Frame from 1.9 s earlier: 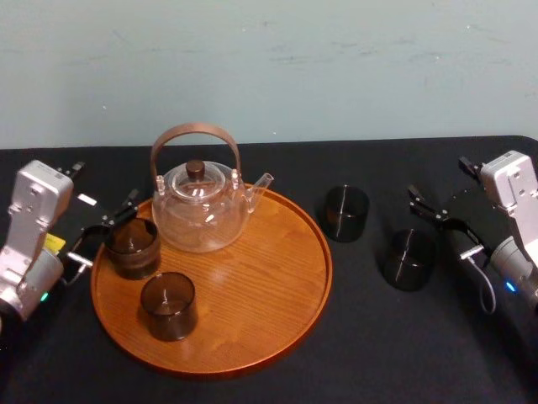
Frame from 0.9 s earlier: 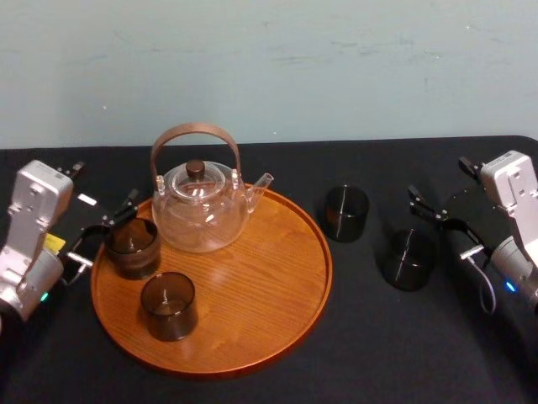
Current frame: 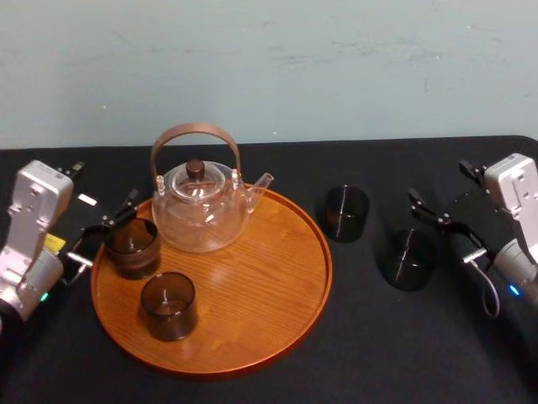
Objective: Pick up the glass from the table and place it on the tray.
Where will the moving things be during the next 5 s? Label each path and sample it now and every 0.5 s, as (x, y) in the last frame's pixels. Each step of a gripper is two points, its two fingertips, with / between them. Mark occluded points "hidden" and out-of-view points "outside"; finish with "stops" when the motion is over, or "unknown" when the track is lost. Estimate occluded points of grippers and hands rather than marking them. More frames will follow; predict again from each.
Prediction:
robot's right gripper: (415, 189)/(462, 164) (408, 203)/(455, 175) (393, 233)/(439, 201) (397, 253)/(443, 222) (406, 263)/(452, 236) (404, 268)/(449, 243) (398, 259)/(440, 236) (387, 255)/(428, 232) stops

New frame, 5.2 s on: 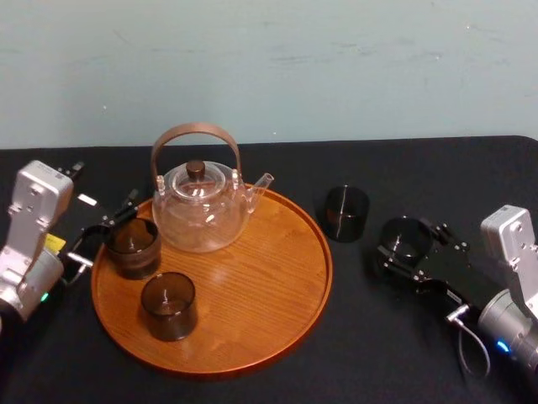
smoky dark glass cup: (403, 247) (381, 238) (361, 242) (342, 250) (316, 259) (287, 268) (258, 282) (236, 299) (229, 305) stops
robot's right gripper: (381, 245)/(419, 222) (357, 240)/(395, 210) (338, 246)/(376, 212) (319, 258)/(354, 221) (295, 269)/(328, 230) (265, 277)/(296, 237) (236, 292)/(265, 251) (214, 311)/(241, 268) (207, 316)/(234, 274) (208, 315)/(235, 274) (211, 312)/(241, 266)

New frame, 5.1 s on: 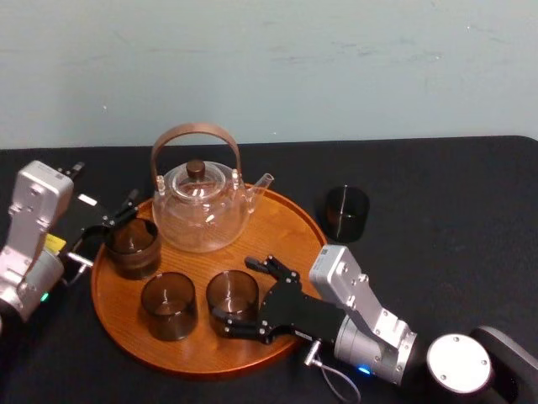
robot's right gripper: (214, 307)/(245, 261) (235, 290)/(268, 242) (285, 273)/(324, 231) (356, 261)/(400, 230) (376, 246)/(419, 221) (357, 228)/(398, 204) (352, 220)/(391, 196) (343, 210)/(380, 186) (330, 210)/(365, 186) stops

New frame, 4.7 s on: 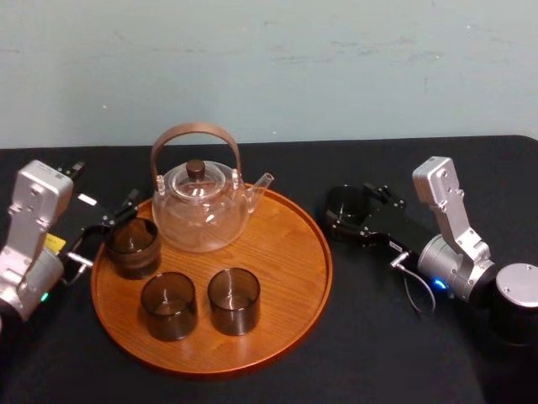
smoky dark glass cup: (346, 214) (346, 214) (346, 213) (346, 212) (346, 212) (346, 212) (348, 207) (342, 193) (314, 191) (285, 203) (278, 214)
robot's right gripper: (329, 211)/(364, 186) (331, 209)/(366, 185) (331, 209)/(365, 185) (332, 208)/(363, 186) (332, 208)/(363, 186) (332, 208)/(363, 186) (333, 202)/(365, 181) (331, 186)/(363, 163) (301, 186)/(332, 158) (269, 201)/(297, 173) (264, 212)/(291, 184)

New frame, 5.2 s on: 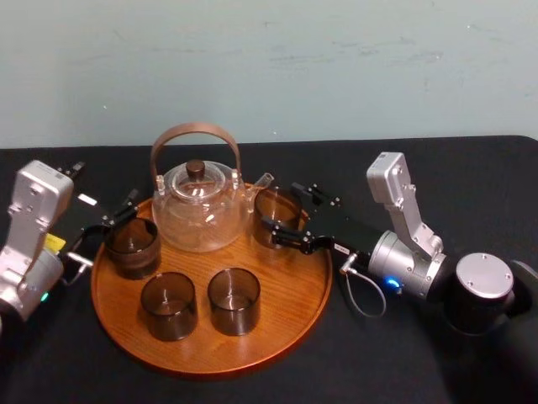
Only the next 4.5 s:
smoky dark glass cup: (277, 218) (277, 228) (277, 231) stops
robot's right gripper: (263, 215)/(291, 187) (263, 226)/(291, 198) (264, 229)/(291, 201) (263, 230)/(293, 199) (272, 214)/(303, 182) (310, 188)/(346, 155) (363, 184)/(404, 157) (382, 187)/(424, 164) stops

